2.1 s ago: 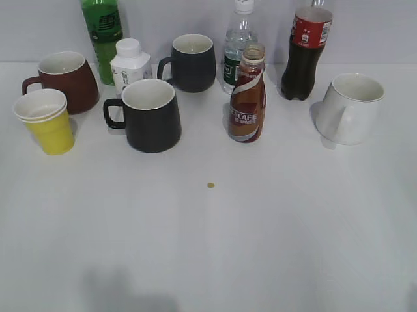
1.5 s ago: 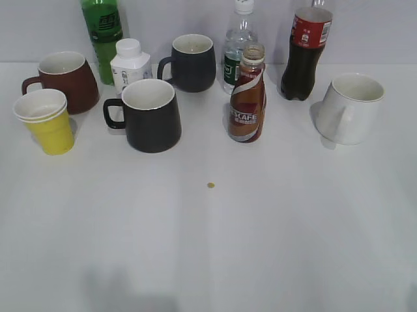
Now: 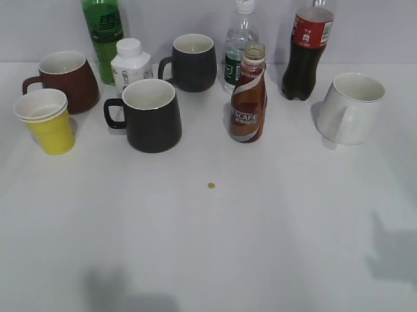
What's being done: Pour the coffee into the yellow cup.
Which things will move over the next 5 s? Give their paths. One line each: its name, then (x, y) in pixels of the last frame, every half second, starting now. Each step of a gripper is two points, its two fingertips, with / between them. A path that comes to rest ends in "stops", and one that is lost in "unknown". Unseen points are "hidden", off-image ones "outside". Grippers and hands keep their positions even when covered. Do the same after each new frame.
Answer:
yellow paper cup: (47, 122) (47, 122) (47, 122) (47, 121) (47, 119) (52, 115) (54, 117) (78, 128) (110, 148) (145, 146) (162, 153)
brown Nescafe coffee bottle: (248, 96) (248, 96) (248, 96) (248, 96) (248, 96) (248, 96) (248, 96) (248, 95) (250, 92) (246, 94) (241, 88)
robot's left gripper: outside outside outside/(33, 139) (34, 152)/(68, 156) (38, 120)/(72, 123) (53, 115)/(78, 118) (57, 119)/(77, 123) (91, 127)/(108, 136) (126, 148)/(139, 160) (163, 145)/(175, 160) (177, 152)/(188, 167)
robot's right gripper: outside outside (363, 71)/(407, 64) (325, 61)/(364, 51) (312, 76)/(348, 66) (302, 83)/(337, 70) (275, 94)/(306, 77) (244, 110)/(270, 95) (228, 104)/(252, 91) (224, 109)/(242, 96) (218, 110)/(233, 89)

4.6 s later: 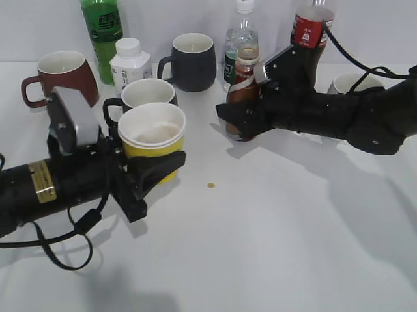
yellow paper cup: (152, 144) (164, 155) (183, 150) (191, 151) (195, 153) (198, 152) (201, 154) stops
brown Nescafe coffee bottle: (244, 95) (240, 86) (235, 80) (235, 82) (237, 85) (234, 81) (232, 80) stops
robot's left gripper: (169, 142)/(181, 157) (177, 155)/(189, 170) (193, 149)/(204, 164) (204, 154)/(215, 169) (207, 154)/(217, 169) (208, 154)/(219, 169) (213, 156)/(223, 172) stops
robot's right gripper: (221, 112)/(239, 98) (218, 107)/(231, 83) (217, 106)/(224, 75) (215, 115)/(217, 82) (222, 107)/(222, 73) (217, 100)/(216, 66) (218, 99)/(216, 65) (220, 99)/(215, 66) (223, 97)/(217, 64) (225, 94)/(218, 62) (225, 94)/(218, 62)

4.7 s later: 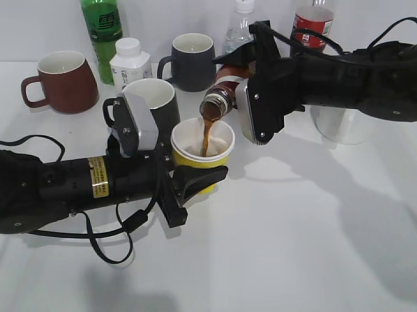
yellow paper cup: (202, 156) (203, 157) (203, 157) (203, 157) (203, 157) (200, 154) (188, 142) (156, 120) (97, 91) (60, 88) (58, 112)
brown Nescafe coffee bottle: (231, 79) (231, 80) (231, 77) (231, 77) (231, 74) (231, 70) (231, 61) (235, 52) (242, 51) (244, 58) (244, 62)
robot's left gripper: (213, 156)/(223, 172) (214, 157)/(223, 173) (214, 157)/(224, 173) (214, 157)/(224, 174) (214, 158)/(223, 174) (214, 154)/(224, 170) (210, 146)/(220, 162) (170, 120)/(184, 133) (108, 83)/(124, 91) (55, 84)/(72, 89) (63, 111)/(79, 115)
robot's right gripper: (225, 94)/(218, 62) (225, 94)/(218, 62) (225, 88)/(217, 56) (225, 87)/(217, 56) (224, 87)/(216, 55) (223, 85)/(218, 51) (216, 87)/(223, 53) (217, 70)/(236, 44) (219, 66)/(241, 47) (222, 81)/(244, 64) (222, 81)/(244, 63)

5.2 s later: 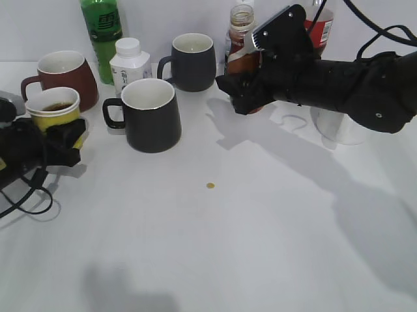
yellow paper cup: (57, 120) (65, 117) (67, 118) (69, 120) stops
brown Nescafe coffee bottle: (244, 63) (244, 63) (244, 63) (237, 85) (241, 89) (244, 91) (248, 91) stops
robot's left gripper: (67, 120)/(83, 124) (76, 118)/(91, 122) (72, 120)/(98, 128) (66, 130)/(93, 138) (61, 145)/(89, 153) (45, 138)/(75, 146) (12, 138)/(45, 136) outside outside outside outside
robot's right gripper: (223, 81)/(244, 64) (223, 81)/(244, 64) (223, 81)/(244, 64) (216, 99)/(236, 84) (214, 105)/(235, 92) (220, 110)/(247, 98) (239, 112)/(269, 102) (250, 115)/(280, 104) (271, 82)/(305, 63) outside outside

